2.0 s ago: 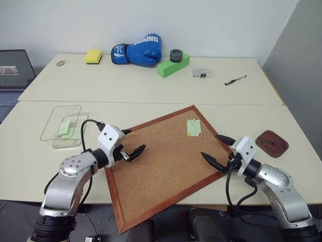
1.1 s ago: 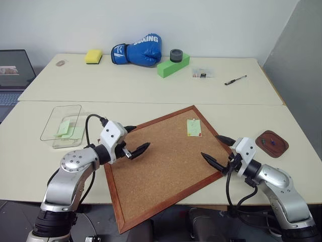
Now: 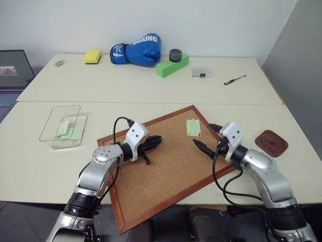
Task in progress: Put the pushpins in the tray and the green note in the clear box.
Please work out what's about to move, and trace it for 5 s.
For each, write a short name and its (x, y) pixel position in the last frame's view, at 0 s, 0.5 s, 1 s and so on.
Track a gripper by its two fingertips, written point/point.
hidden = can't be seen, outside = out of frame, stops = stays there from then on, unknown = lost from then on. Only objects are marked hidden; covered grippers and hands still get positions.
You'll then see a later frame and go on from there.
white pushpin: (194, 119) (194, 119) (194, 119) (193, 119) (200, 121) (220, 126) (240, 130) hidden hidden hidden (268, 141)
left gripper: (161, 137)/(162, 139) (164, 140)/(164, 142) (163, 141)/(163, 143) stops
right gripper: (193, 139)/(208, 125) (189, 123)/(204, 113) (189, 122)/(200, 115) (190, 120)/(195, 118) (199, 122)/(201, 120) (219, 127)/(221, 125) (239, 131)/(241, 129) (266, 138)/(267, 137) (269, 142)/(271, 141) (269, 146)/(271, 144) (267, 143)/(275, 138)

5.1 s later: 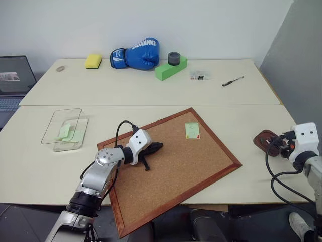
red pushpin: (198, 136) (198, 136) (198, 136) (198, 136) (198, 135) (200, 129) (236, 130) (251, 133) (257, 136) (264, 138) (263, 138)
right gripper: (267, 143)/(275, 137) (214, 130)/(224, 125) (201, 135)/(210, 131) (196, 137)/(203, 132) (197, 135)/(199, 133) (199, 129)/(200, 127) (235, 130)/(236, 128) (250, 134)/(253, 131) (257, 137)/(262, 133) (264, 141)/(270, 135) (199, 133)/(211, 125)

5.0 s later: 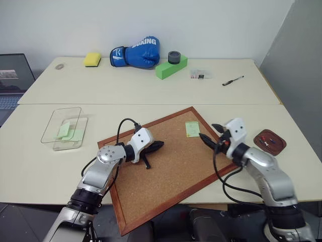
white pushpin: (267, 144) (267, 144) (267, 144) (267, 144) (265, 143) (272, 147) (274, 147) (274, 147) (274, 147) hidden hidden
red pushpin: (263, 138) (263, 138) (263, 138) (263, 138) (262, 137) (269, 140) (271, 141) (271, 141) (270, 141) hidden hidden
yellow pushpin: (188, 136) (188, 136) (188, 134) (187, 128) (185, 126) (183, 120) (177, 120) (175, 119) (175, 119) (204, 117) (242, 116)
green note: (193, 130) (193, 130) (192, 129) (191, 124) (190, 119) (187, 111) (181, 108) (179, 107) (179, 108) (177, 110) (174, 112)
left gripper: (164, 142)/(164, 144) (163, 142)/(164, 143) (163, 142)/(163, 143) (163, 142)/(163, 143) (160, 139)/(160, 141) (155, 112)/(165, 119) (171, 108)/(180, 110) (176, 105)/(183, 106) (176, 103)/(178, 104) (175, 104)/(176, 105) (173, 104)/(174, 105)
right gripper: (199, 133)/(211, 125) (185, 137)/(195, 128) (185, 135)/(188, 132) (185, 129)/(187, 127) (183, 127)/(186, 125) (181, 121)/(183, 118) (176, 121)/(178, 118) (173, 120)/(175, 117) (173, 120)/(175, 117) (203, 118)/(205, 116) (241, 117)/(243, 115)

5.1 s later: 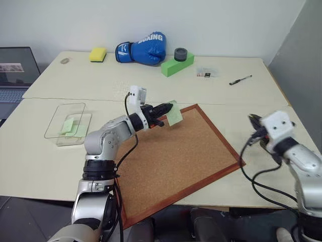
yellow pushpin: (250, 116) hidden hidden hidden hidden (278, 148) stops
green note: (174, 113) (176, 113) (178, 113) (167, 104) (122, 94) (64, 106) (64, 115) (64, 121) hidden hidden hidden
left gripper: (172, 104)/(173, 105) (175, 104)/(177, 105) (177, 104)/(179, 105) (166, 94)/(167, 96) (121, 85)/(122, 87) (62, 97)/(64, 99) (57, 105)/(67, 106) (52, 110)/(73, 110) (58, 110)/(83, 111) (64, 109)/(93, 112) (80, 106)/(109, 112)
right gripper: (249, 117)/(251, 114) (269, 138)/(272, 136) (272, 146)/(276, 143) (252, 134)/(259, 127) (204, 121)/(213, 109) (165, 130)/(168, 114) (162, 131)/(166, 115) (161, 132)/(164, 116) (161, 132)/(165, 115) (162, 131)/(165, 115) (164, 130)/(168, 113)

